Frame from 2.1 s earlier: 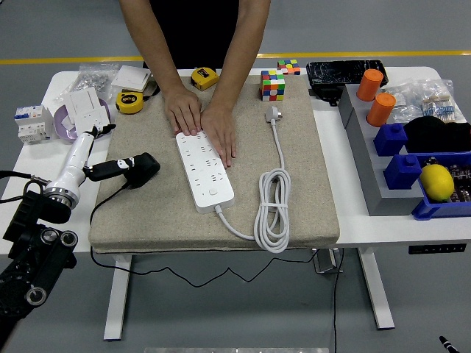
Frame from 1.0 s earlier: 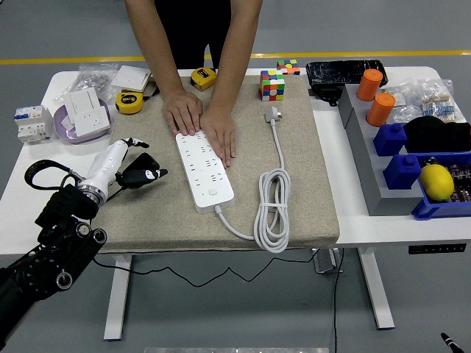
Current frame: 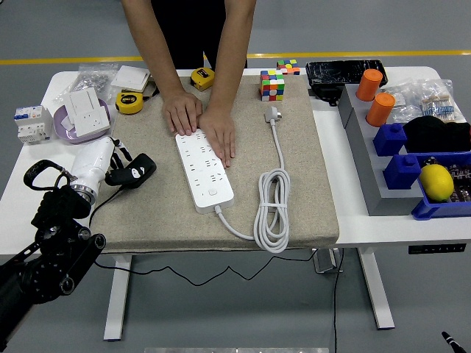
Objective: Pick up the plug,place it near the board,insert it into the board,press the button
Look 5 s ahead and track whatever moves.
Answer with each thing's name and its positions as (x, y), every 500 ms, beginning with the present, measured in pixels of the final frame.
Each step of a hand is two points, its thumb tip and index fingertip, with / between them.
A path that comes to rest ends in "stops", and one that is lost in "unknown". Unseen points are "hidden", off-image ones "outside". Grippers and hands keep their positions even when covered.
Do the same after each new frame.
black power adapter plug: (138, 171) (135, 168) (136, 170) (136, 170) (135, 168) (137, 167) (149, 159) (187, 157) (186, 158) (184, 162) (182, 164)
left robot hand: (147, 171)/(132, 160) (141, 165)/(131, 157) (156, 135)/(146, 129) (166, 175)/(151, 133) (147, 180)/(134, 145) (148, 182)/(133, 155) (159, 175)/(144, 150) (193, 175)/(185, 146) (190, 176)/(184, 145) (187, 180)/(183, 150) (186, 182)/(182, 152)
human hand on the right: (200, 127)/(224, 168) (200, 127)/(224, 168) (200, 127)/(224, 168) (200, 127)/(224, 168) (200, 127)/(224, 168) (200, 127)/(224, 168) (200, 127)/(224, 168) (200, 127)/(224, 168) (189, 127)/(224, 160) (190, 127)/(225, 158) (201, 126)/(225, 159)

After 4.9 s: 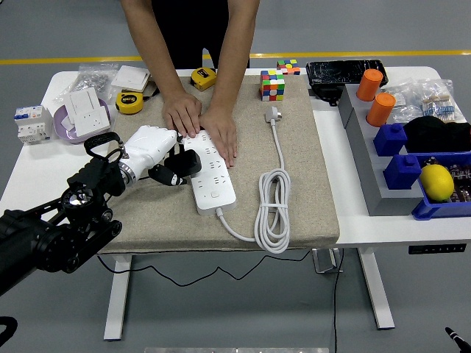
left robot hand: (186, 182)/(183, 152) (185, 184)/(182, 153) (184, 185)/(182, 153) (182, 188)/(181, 153) (177, 181)/(176, 133) (171, 107)/(171, 94) (173, 136)/(184, 142) (175, 141)/(181, 144) (191, 154)/(190, 151) (202, 155)/(191, 147) (199, 157)/(183, 145)

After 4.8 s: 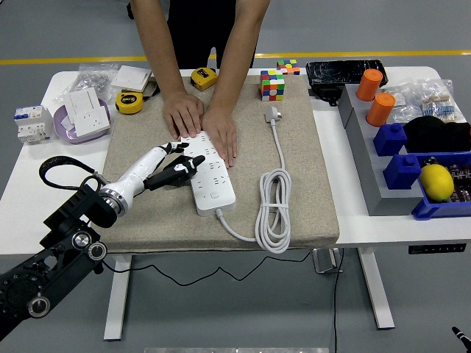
left robot hand: (204, 157)/(188, 145) (193, 156)/(175, 146) (197, 163)/(179, 155) (205, 166)/(187, 157) (211, 167)/(191, 155) (217, 166)/(198, 154) (220, 163)/(201, 151) (228, 164)/(210, 152) (233, 168)/(215, 156) (234, 167)/(217, 155) (249, 141)/(239, 136)
right robot hand: (470, 352)/(453, 328) (470, 352)/(456, 329) (470, 352)/(458, 327) (470, 352)/(460, 325) (470, 352)/(462, 324) stops

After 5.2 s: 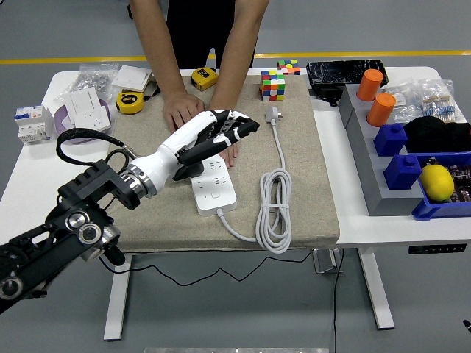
left robot hand: (258, 125)/(254, 124) (228, 183)/(236, 174) (208, 205)/(218, 184) (207, 215)/(217, 193) (208, 215)/(219, 194) (208, 217)/(219, 195) (207, 216)/(218, 196) (207, 208)/(218, 190) (215, 154)/(224, 130) (227, 163)/(220, 121) (218, 192)/(218, 163)

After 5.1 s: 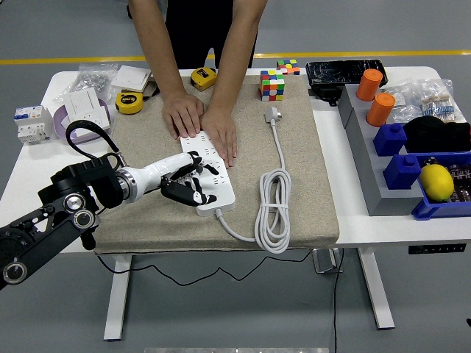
left robot hand: (216, 198)/(218, 174) (206, 204)/(219, 198) (205, 204)/(217, 192) (205, 205)/(217, 194) (205, 205)/(217, 195) (205, 206)/(216, 195) (204, 204)/(216, 193) (215, 172)/(225, 163) (224, 134)/(223, 118) (209, 140)/(187, 107) (205, 172)/(202, 132)

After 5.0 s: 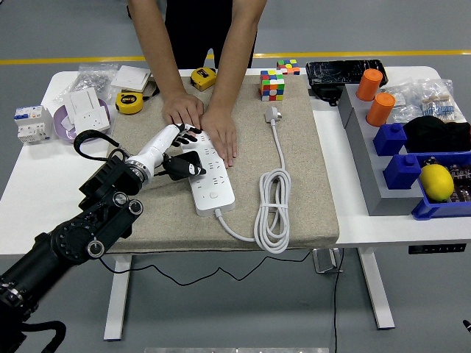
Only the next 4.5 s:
black power adapter plug: (185, 165) (183, 164) (183, 165) (183, 166) (183, 166) (182, 160) (170, 154) (153, 159) (150, 174) (150, 178)
left robot hand: (205, 172)/(202, 132) (196, 176)/(194, 145) (195, 177)/(191, 150) (197, 178)/(189, 152) (198, 178)/(188, 152) (197, 172)/(186, 148) (186, 165)/(173, 141) (170, 167)/(154, 145) (171, 178)/(156, 158) (174, 127)/(163, 115)
human hand on the left: (202, 118)/(199, 132) (202, 118)/(198, 132) (202, 118)/(199, 133) (202, 118)/(199, 133) (202, 118)/(198, 133) (202, 118)/(198, 133) (202, 118)/(198, 133) (201, 118)/(198, 133) (201, 119)/(197, 133) (185, 58)/(179, 68)
human hand on the right: (202, 129)/(224, 160) (202, 129)/(223, 160) (203, 129)/(224, 160) (203, 129)/(224, 160) (203, 129)/(224, 160) (202, 129)/(224, 160) (202, 129)/(224, 160) (202, 126)/(223, 156) (206, 64)/(222, 85) outside

